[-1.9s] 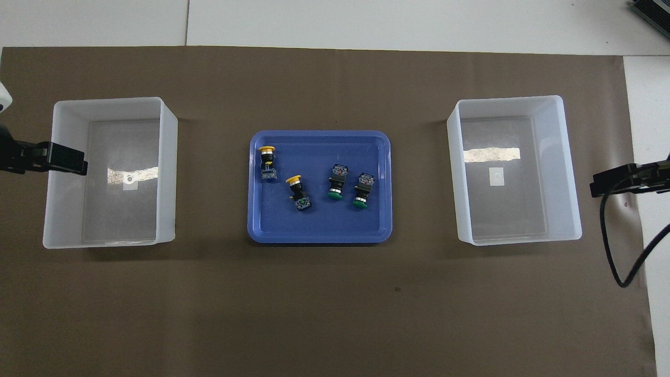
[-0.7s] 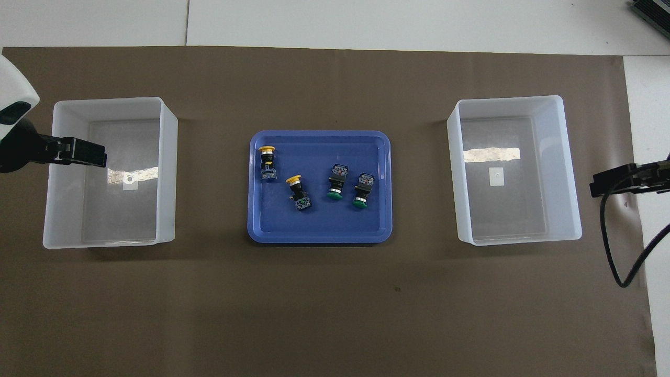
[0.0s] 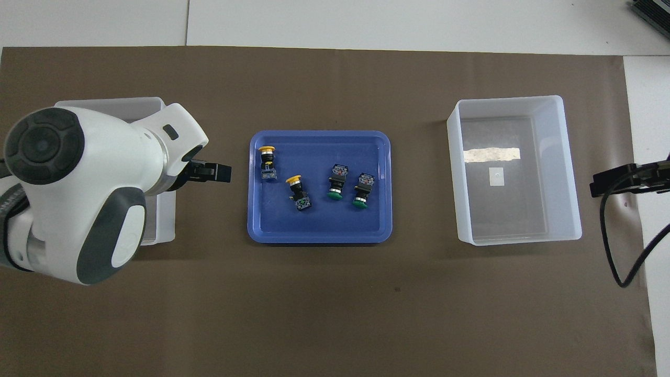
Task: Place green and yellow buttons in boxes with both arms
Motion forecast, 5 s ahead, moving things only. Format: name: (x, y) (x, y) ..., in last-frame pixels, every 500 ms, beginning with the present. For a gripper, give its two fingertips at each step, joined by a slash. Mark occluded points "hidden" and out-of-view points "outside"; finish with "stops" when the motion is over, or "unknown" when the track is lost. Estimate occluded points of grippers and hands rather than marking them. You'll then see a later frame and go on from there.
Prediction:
yellow push button: (268, 162) (268, 162) (268, 162) hidden hidden hidden hidden (137, 127) (114, 128) (119, 134) (132, 132)
green push button: (363, 191) (363, 191) (363, 191) (363, 191) (363, 191) (363, 191) (363, 191) (363, 191) (363, 191) hidden (411, 161)
robot's left gripper: (219, 173)/(173, 168) (263, 182)/(222, 179) (278, 181)/(241, 181) (278, 177)/(252, 178) (281, 174)/(256, 175) (277, 176)/(264, 177) (260, 163)/(246, 164) (164, 144)/(149, 145) (111, 141)/(96, 141) (123, 150)/(110, 149) (139, 145)/(125, 145)
robot's right gripper: (657, 186)/(596, 190) (657, 186)/(597, 189) (621, 162)/(565, 164) (501, 153)/(453, 149) (422, 157)/(381, 151) (402, 168)/(364, 163) (384, 178)/(354, 175) (379, 189)/(351, 187) (380, 191)/(352, 189) (372, 190)/(356, 189) (425, 160)/(406, 156)

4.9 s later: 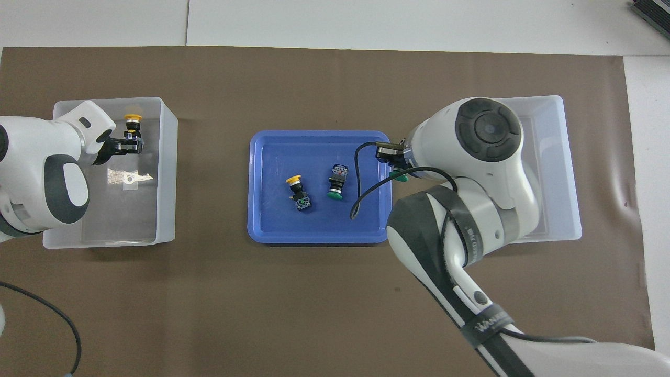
yellow push button: (298, 193) (298, 193) (298, 193) (298, 193) (298, 193) (292, 187) (213, 150) (134, 134) (96, 134) (102, 136) (110, 132)
green push button: (401, 163) (502, 141) (512, 143) (513, 147) (509, 150) (508, 151) hidden (508, 151) (508, 151) (508, 151) hidden
green push button: (337, 181) (337, 181) (337, 181) (337, 181) (337, 181) (337, 181) (337, 181) (337, 181) (337, 181) (339, 181) (401, 150)
robot's left gripper: (138, 146)/(125, 145) (139, 131)/(100, 130) (213, 138)/(174, 139) (289, 172)/(252, 180) (317, 188)/(284, 195) (304, 187)/(287, 191) (225, 146)/(206, 150) (142, 133)/(122, 134) (106, 135)/(86, 134) (112, 136)/(94, 135) (120, 133)/(102, 131)
robot's right gripper: (415, 163)/(395, 159) (514, 140)/(495, 139) (520, 146)/(503, 145) (518, 150)/(501, 149) (529, 146)/(495, 144) (525, 130)/(485, 124) (447, 141)/(408, 130) (375, 160)/(339, 147) (358, 178)/(323, 169) (350, 178)/(335, 174) (398, 144)/(381, 138)

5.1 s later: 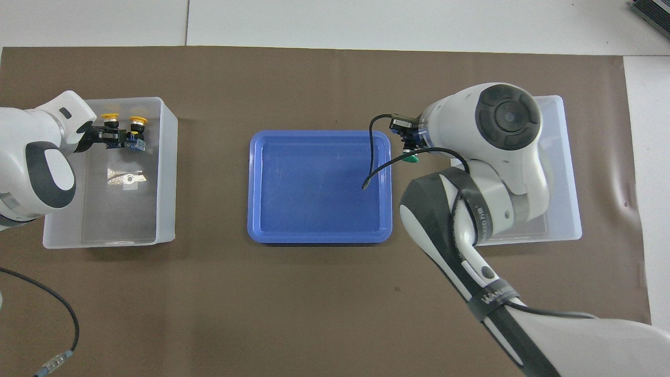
green push button: (412, 143) (510, 148) (506, 174) (494, 186) stops
robot's left gripper: (122, 132)/(103, 131) (122, 123)/(85, 120) (120, 120)/(81, 117) (135, 134)/(91, 131) (102, 142)/(54, 140) (57, 144)/(5, 143) (43, 155)/outside (32, 169)/outside (31, 181)/outside (27, 188)/outside (21, 188)/outside
robot's right gripper: (422, 137)/(404, 132) (518, 140)/(499, 140) (513, 168)/(496, 169) (508, 179)/(486, 179) (533, 157)/(493, 155) (591, 147)/(542, 144) (651, 168)/(593, 164) (650, 176)/(592, 174) (667, 178)/(607, 178) stops

